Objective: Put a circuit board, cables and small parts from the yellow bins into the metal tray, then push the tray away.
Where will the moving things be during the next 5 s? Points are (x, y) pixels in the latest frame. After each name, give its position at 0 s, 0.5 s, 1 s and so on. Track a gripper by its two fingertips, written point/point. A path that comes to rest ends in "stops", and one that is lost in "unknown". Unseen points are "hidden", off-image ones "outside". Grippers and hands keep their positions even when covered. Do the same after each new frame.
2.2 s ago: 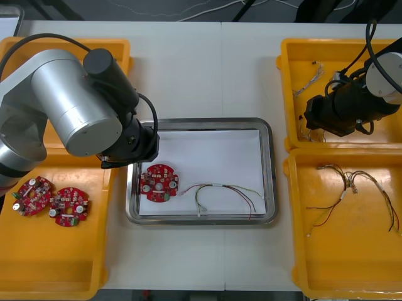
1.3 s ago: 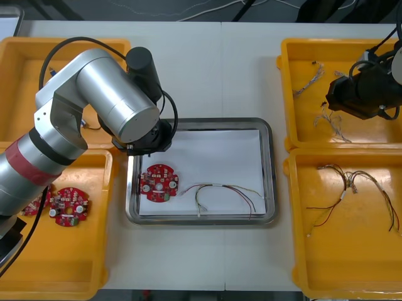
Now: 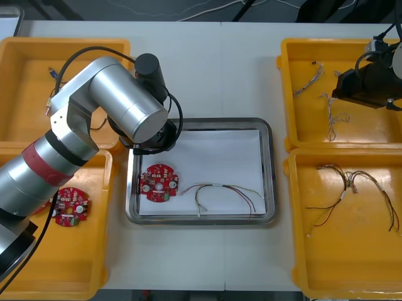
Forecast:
loosely twisted white cable: (332, 117) (332, 117) (332, 117) (332, 117) (329, 116) (328, 115) (328, 113) (332, 109) (337, 105) (342, 102) (342, 95)
robot's left gripper: (159, 144)/(153, 144) (165, 144)/(146, 143) (167, 142)/(146, 142) (145, 122)/(123, 123) (115, 117)/(92, 119) (67, 99)/(42, 99) (47, 95)/(23, 98) (43, 100)/(20, 101) (48, 110)/(26, 110) (57, 118)/(35, 118) (61, 110)/(40, 110)
robot's right gripper: (334, 95)/(352, 99) (333, 106)/(351, 108) (329, 110)/(347, 112) (318, 116)/(336, 118) (316, 116)/(332, 117) (324, 116)/(324, 116) (321, 113)/(321, 113) (324, 109)/(324, 109) (330, 106)/(330, 106) (337, 104)/(338, 104) (335, 96)/(336, 96)

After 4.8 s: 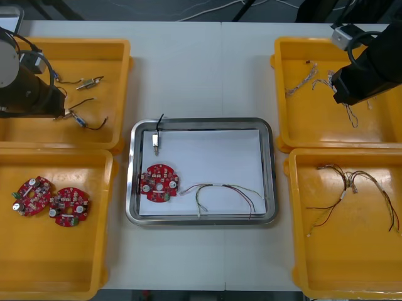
loosely twisted white cable: (342, 99) (342, 88) (335, 97) (325, 113) (290, 129) (254, 145) (243, 146) (231, 147) (227, 147) stops
robot's left gripper: (63, 113)/(42, 114) (55, 102)/(34, 104) (68, 105)/(49, 103) (82, 112)/(65, 107) (74, 115)/(56, 110) (68, 121)/(50, 116) (66, 120)/(47, 121) (63, 121)/(43, 126) (71, 119)/(53, 129) (81, 115)/(63, 124) (85, 116)/(68, 126)
robot's right gripper: (337, 100)/(337, 100) (335, 91)/(335, 91) (333, 102)/(333, 102) (320, 117)/(321, 117) (290, 137)/(291, 136) (252, 153)/(252, 152) (230, 152)/(230, 151) (228, 148)/(228, 148) (222, 162)/(225, 143) (223, 166)/(225, 147) (232, 157)/(238, 137)

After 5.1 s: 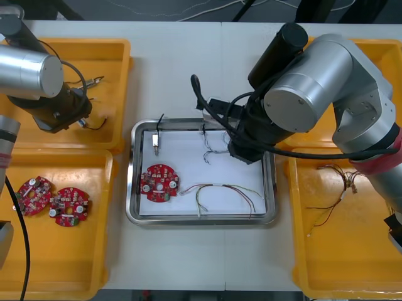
blue solenoid with black lead: (84, 122) (84, 122) (84, 122) (82, 123) (81, 123) (81, 121) (82, 119) (86, 118) (107, 123) (140, 130) (168, 135)
robot's left gripper: (86, 116)/(68, 126) (86, 116)/(70, 126) (88, 116)/(71, 127) (87, 121)/(73, 129) (82, 123)/(77, 127) (84, 124)/(79, 127) (88, 118)/(82, 121) (90, 118)/(83, 121) (111, 124)/(104, 125) (149, 127)/(143, 128) (175, 133)/(168, 133)
robot's right gripper: (233, 155)/(240, 137) (250, 146)/(264, 131) (260, 130)/(278, 120) (277, 120)/(298, 117) (294, 122)/(316, 121) (312, 126)/(335, 126) (326, 133)/(347, 136) (342, 141)/(364, 145) (364, 160)/(388, 165) stops

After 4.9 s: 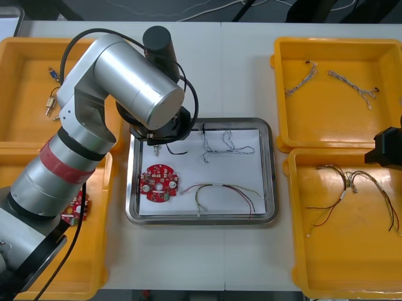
blue solenoid with black lead: (167, 136) (168, 139) (166, 147) (170, 149) (172, 150) stops
robot's left gripper: (172, 135)/(165, 135) (173, 135)/(166, 136) (169, 146)/(163, 146) (176, 146)/(169, 146) (177, 148)/(171, 148) (175, 149)/(169, 149) (180, 150)/(163, 150) (184, 157)/(165, 157) (160, 134)/(139, 135) (126, 119)/(105, 122) (93, 112)/(71, 111)
robot's right gripper: (367, 161)/(391, 166) (367, 161)/(391, 166) (367, 161)/(391, 166) (367, 161)/(391, 166) (367, 161)/(391, 166) (367, 161)/(391, 166) (367, 161)/(391, 166) (367, 161)/(391, 166) (348, 161)/(371, 163) (306, 178)/(327, 172) (266, 199)/(283, 185)

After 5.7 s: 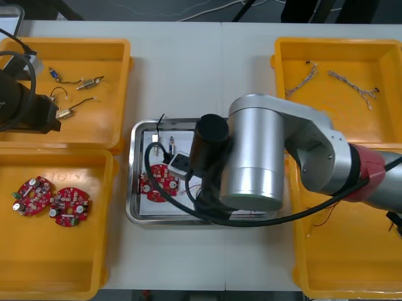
silver solenoid with black lead: (156, 139) (156, 139) (156, 139) (156, 139) (156, 139) (156, 134) (161, 117) (158, 103) (157, 89) (157, 79) (157, 69)
blue solenoid with black lead: (172, 152) (172, 152) (172, 152) (172, 152) (172, 152) (173, 147) (177, 130) (174, 116) (171, 101) (172, 90) (172, 80)
loosely twisted white cable: hidden hidden (227, 147) (227, 147) (227, 147) (227, 141) (230, 125) (226, 111) (223, 98) (222, 87) (222, 77)
metal tray: (201, 171) (201, 171) (201, 171) (201, 171) (201, 171) (202, 165) (204, 147) (200, 131) (197, 116) (197, 105) (198, 94)
red circuit board: (160, 183) (160, 183) (160, 183) (160, 183) (160, 183) (160, 178) (164, 159) (160, 142) (157, 126) (157, 114) (158, 104)
multicoloured cable: (221, 194) (221, 194) (221, 194) (221, 194) (221, 194) (222, 188) (224, 169) (221, 152) (217, 137) (216, 125) (216, 113)
robot's left gripper: (58, 128)/(35, 127) (48, 132)/(24, 130) (44, 131)/(19, 130) (39, 133)/(15, 133) (37, 137)/(12, 137) stops
robot's right gripper: (208, 211)/(219, 191) (198, 220)/(200, 198) (204, 227)/(204, 205) (204, 232)/(203, 210) (203, 231)/(203, 209) (204, 221)/(204, 215) (207, 197)/(207, 191) (202, 178)/(202, 173) (196, 160)/(197, 155) (193, 144)/(193, 139) (192, 133)/(192, 129)

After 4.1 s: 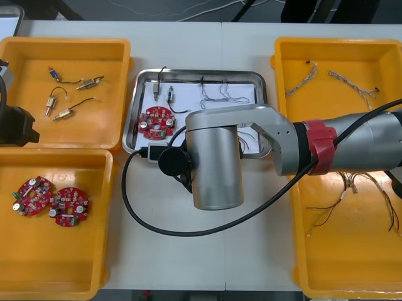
silver solenoid with black lead: (156, 87) (157, 77) (157, 67) (158, 57) (154, 50) (154, 45) stops
blue solenoid with black lead: (171, 98) (172, 88) (173, 78) (174, 69) (171, 61) (170, 56) stops
loosely twisted white cable: (222, 95) (222, 85) (222, 75) (222, 65) (219, 58) (218, 53) stops
metal tray: (197, 114) (197, 103) (198, 92) (199, 81) (196, 73) (196, 68) stops
red circuit board: (156, 123) (158, 112) (159, 102) (160, 92) (158, 85) (158, 80) stops
multicoloured cable: (216, 134) (216, 122) (216, 111) (217, 100) (213, 92) (213, 87) stops
robot's right gripper: (196, 157)/(196, 152) (192, 142)/(192, 137) (193, 131)/(193, 127) (198, 122)/(198, 118) (194, 113)/(194, 108) (193, 108)/(194, 102) (193, 115)/(194, 96) (198, 124)/(199, 104) (217, 133)/(228, 113) (251, 150)/(271, 139) (300, 153)/(322, 147)

